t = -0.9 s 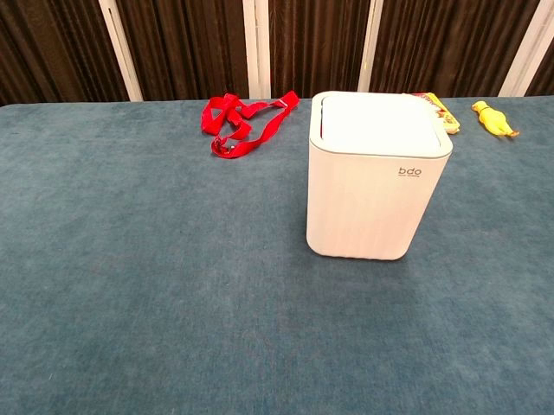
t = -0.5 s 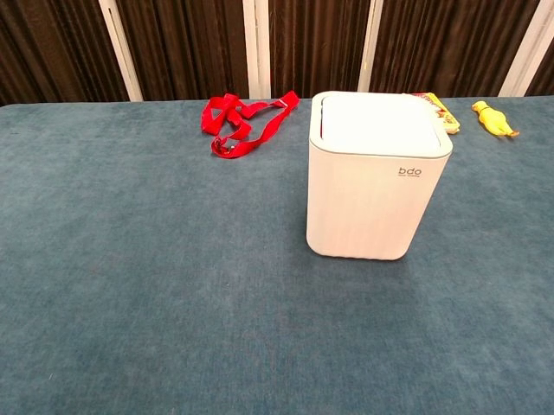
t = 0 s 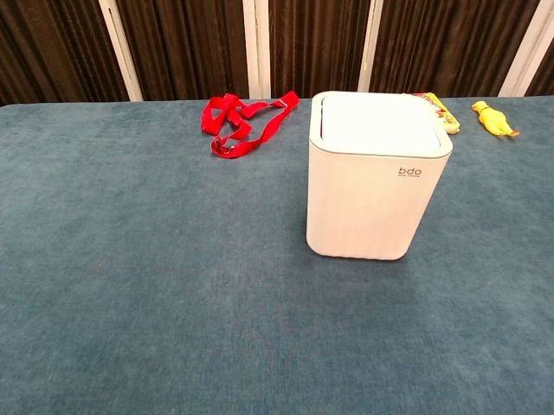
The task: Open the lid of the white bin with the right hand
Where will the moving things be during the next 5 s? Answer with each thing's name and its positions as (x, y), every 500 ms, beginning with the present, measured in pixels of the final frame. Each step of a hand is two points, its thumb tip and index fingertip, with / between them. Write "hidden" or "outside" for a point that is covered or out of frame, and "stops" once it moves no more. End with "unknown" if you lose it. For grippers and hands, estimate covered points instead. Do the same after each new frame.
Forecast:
white bin lid: (379, 122) (379, 122) (379, 122) (379, 122) (379, 122) (379, 122) (380, 124) (380, 114) (377, 71) stops
right robot hand: outside outside (551, 122)/(505, 67) (535, 145)/(439, 96) (508, 149)/(413, 106) (502, 162)/(404, 120) (503, 174)/(410, 142) (506, 160)/(426, 121) (524, 105)/(486, 33) outside outside

